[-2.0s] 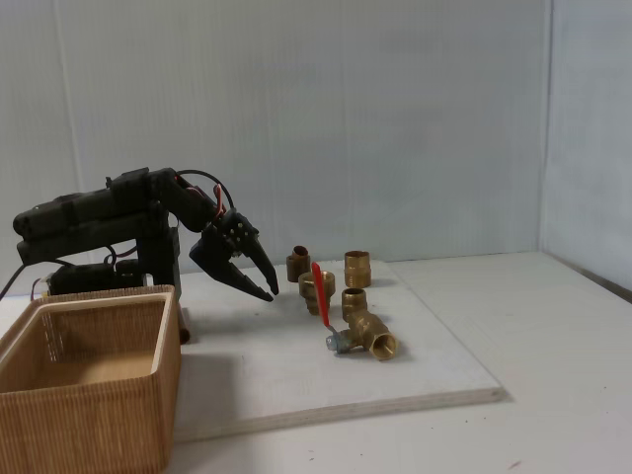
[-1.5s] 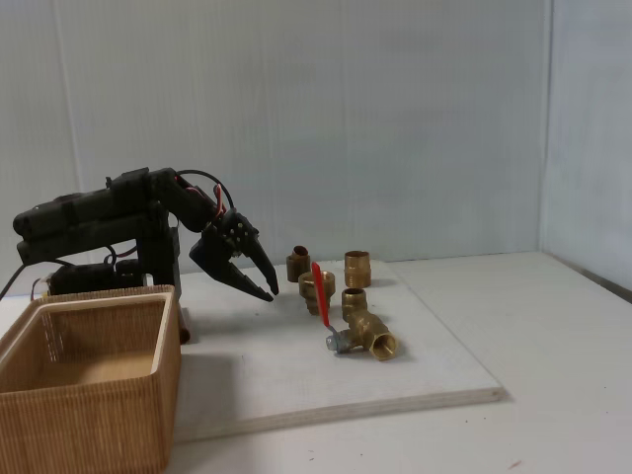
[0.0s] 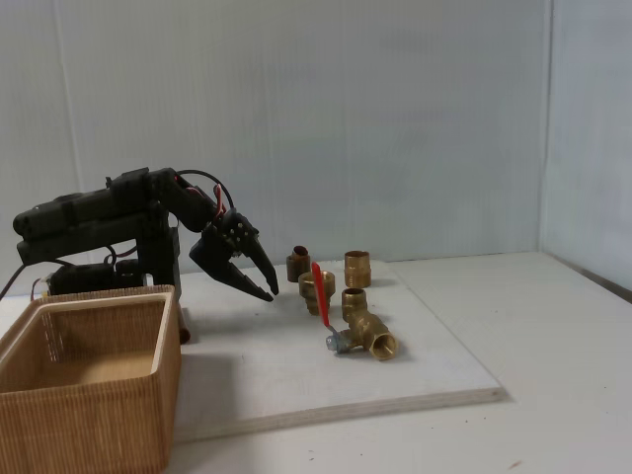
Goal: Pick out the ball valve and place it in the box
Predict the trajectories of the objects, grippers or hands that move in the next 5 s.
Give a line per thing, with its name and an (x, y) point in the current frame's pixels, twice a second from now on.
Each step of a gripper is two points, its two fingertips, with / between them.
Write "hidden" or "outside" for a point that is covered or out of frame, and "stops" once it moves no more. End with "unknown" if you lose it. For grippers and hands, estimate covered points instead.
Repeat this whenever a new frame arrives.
gripper: (275, 298)/(276, 297) (275, 298)/(276, 297) (275, 297)/(276, 297) (297, 256)/(298, 256) (294, 163)/(294, 163) (310, 173)/(310, 173) (280, 216)/(280, 216) (265, 240)/(317, 238) (271, 272)/(327, 270) (281, 295)/(336, 287) (296, 296)/(325, 289)

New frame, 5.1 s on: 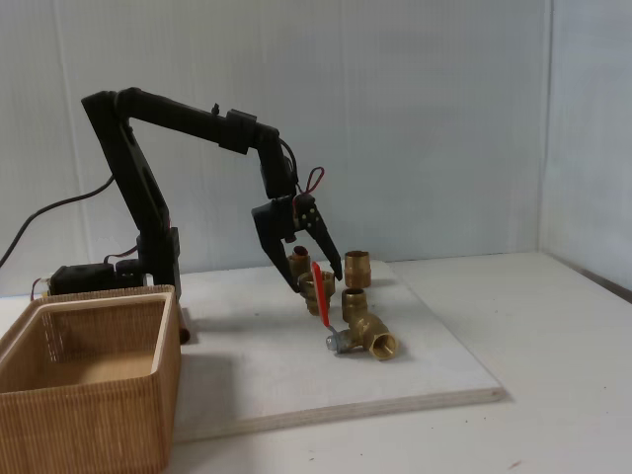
gripper: (300, 295)/(326, 288) (301, 295)/(314, 292) (301, 295)/(314, 292) (301, 296)/(339, 286) (288, 301)/(327, 292) (287, 300)/(327, 292) (271, 256)/(312, 252) (301, 235)/(343, 224) (337, 252)/(383, 241) (336, 292)/(384, 290) (334, 323)/(381, 328)

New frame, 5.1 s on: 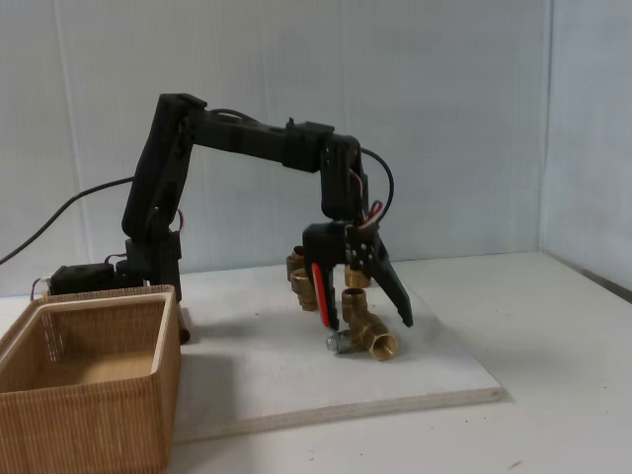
brass ball valve with red handle: (357, 327) (357, 327) (353, 327) (351, 321) (350, 300) (349, 263) (316, 230) (235, 214) (159, 231) (105, 251) (83, 294)
gripper: (338, 331)/(386, 335) (338, 348)/(385, 355) (342, 347)/(374, 350) (345, 344)/(369, 347) (346, 309)/(371, 311) (354, 281)/(379, 281) (320, 250)/(346, 245) (234, 238)/(261, 232) (160, 258)/(189, 255) (109, 275)/(140, 272) (89, 311)/(121, 309)

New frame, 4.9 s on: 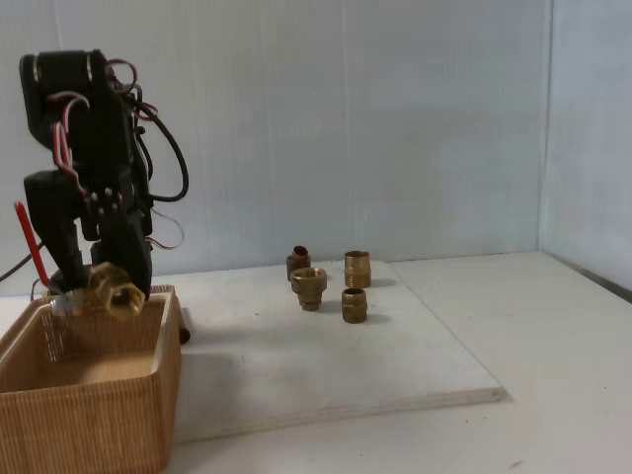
brass ball valve with red handle: (88, 284) (63, 333) (60, 353) (63, 382) (70, 390) (71, 391) stops
gripper: (93, 303)/(125, 300) (76, 347)/(108, 346) (70, 365)/(101, 365) (75, 389)/(106, 388) (80, 404)/(110, 403) (80, 405)/(110, 404) (83, 405)/(138, 400) (86, 376)/(140, 371) (80, 333)/(135, 329) (73, 307)/(129, 303) (153, 271)/(206, 264)

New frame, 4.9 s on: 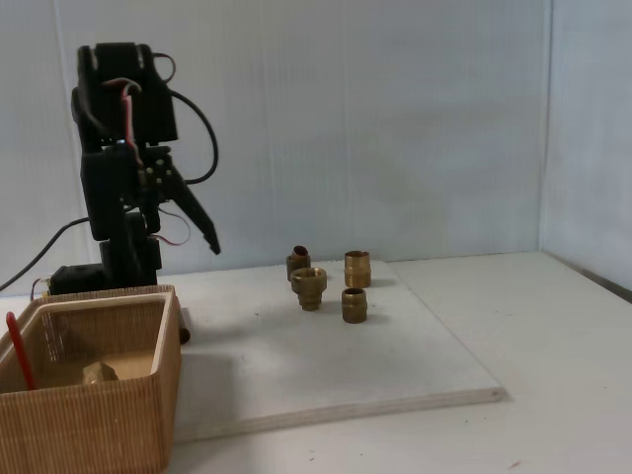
gripper: (139, 273)/(194, 267) (259, 250)/(306, 229) (344, 240)/(382, 212) (318, 227)/(360, 222) (329, 249)/(371, 250) (329, 248)/(340, 248) (297, 219)/(297, 219) (278, 239)/(278, 239) (267, 259)/(267, 259) (269, 304)/(269, 304) (271, 304)/(271, 304)

